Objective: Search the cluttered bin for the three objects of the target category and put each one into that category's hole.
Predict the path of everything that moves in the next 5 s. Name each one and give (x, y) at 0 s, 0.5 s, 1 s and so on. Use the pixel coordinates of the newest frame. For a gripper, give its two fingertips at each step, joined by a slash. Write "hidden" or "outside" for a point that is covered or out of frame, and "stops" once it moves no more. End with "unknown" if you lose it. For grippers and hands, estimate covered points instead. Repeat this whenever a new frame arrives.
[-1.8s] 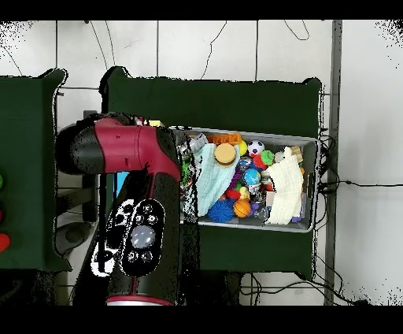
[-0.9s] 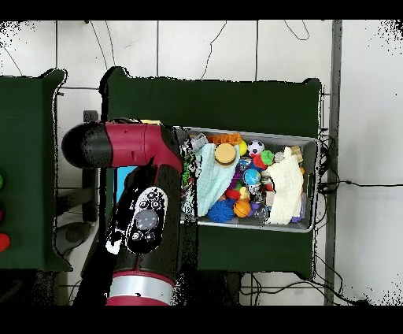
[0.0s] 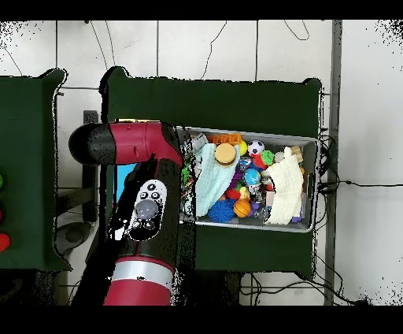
gripper: (148, 130)/(148, 130) (148, 135)/(148, 135) (144, 139)/(144, 139) (140, 144)/(140, 144) (141, 145)/(141, 145) (146, 140)/(146, 140) (146, 137)/(146, 137) (146, 146)/(146, 146) (141, 146)/(141, 146) stops

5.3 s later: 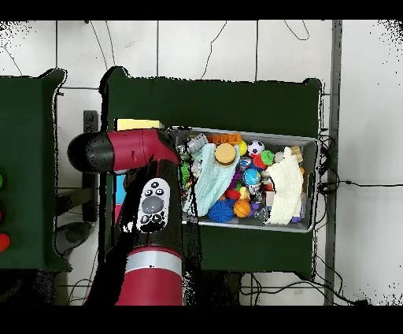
gripper: (139, 145)/(139, 145) (139, 144)/(139, 144) (137, 144)/(137, 144) (133, 144)/(133, 144) (133, 133)/(133, 133) (162, 123)/(162, 123) (190, 119)/(190, 119) (178, 119)/(195, 122) (178, 118)/(195, 121) (180, 120)/(196, 122) (181, 121)/(197, 123)

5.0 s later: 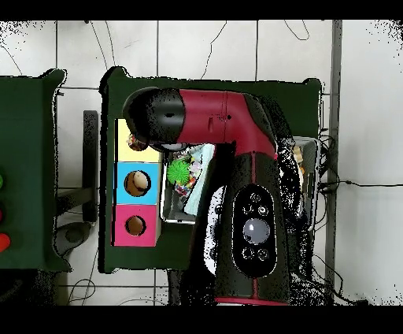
gripper: (181, 121)/(196, 123) (180, 130)/(195, 132) (172, 140)/(186, 146) (171, 142)/(184, 150) (191, 138)/(204, 146) (204, 132)/(217, 139) (193, 132)/(205, 139) (187, 136)/(199, 141) (187, 139)/(200, 145) (189, 145)/(201, 151) (181, 157)/(193, 162)

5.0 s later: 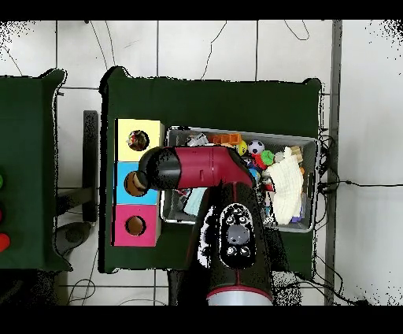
gripper: (181, 157)/(193, 162) (180, 166)/(192, 170) (182, 172)/(193, 175) (182, 177)/(193, 180) (184, 176)/(195, 179) (185, 181)/(196, 184) (198, 190)/(209, 194) (198, 196)/(210, 200) (190, 194)/(201, 197) (188, 195)/(199, 198) (180, 185)/(192, 188)

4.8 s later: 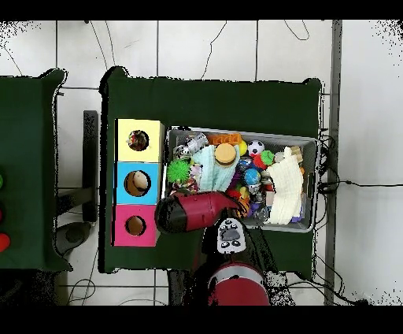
gripper: (184, 192)/(195, 195) (177, 178)/(189, 181) (180, 176)/(191, 180) (181, 179)/(192, 183) (183, 179)/(194, 183) (193, 178)/(205, 182) (191, 183)/(202, 187) (188, 183)/(191, 184) (192, 184)/(192, 184) (194, 183)/(194, 183) (195, 186)/(195, 186)

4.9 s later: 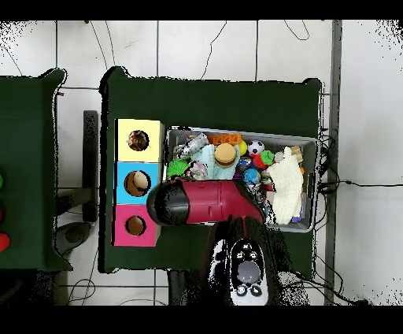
clear bag of pink and multicolored pieces: (193, 177) (188, 172) (171, 147) (150, 120) (149, 114) (146, 116) (146, 117) (147, 115) (149, 114) (151, 117) (153, 126)
gripper: (195, 185)/(195, 185) (187, 181)/(187, 181) (167, 159)/(167, 159) (149, 132)/(149, 132) (149, 128)/(149, 128) (147, 128)/(147, 128) (147, 128)/(147, 128) (149, 127)/(149, 127) (151, 129)/(151, 129) (152, 134)/(152, 134) (155, 143)/(155, 143)

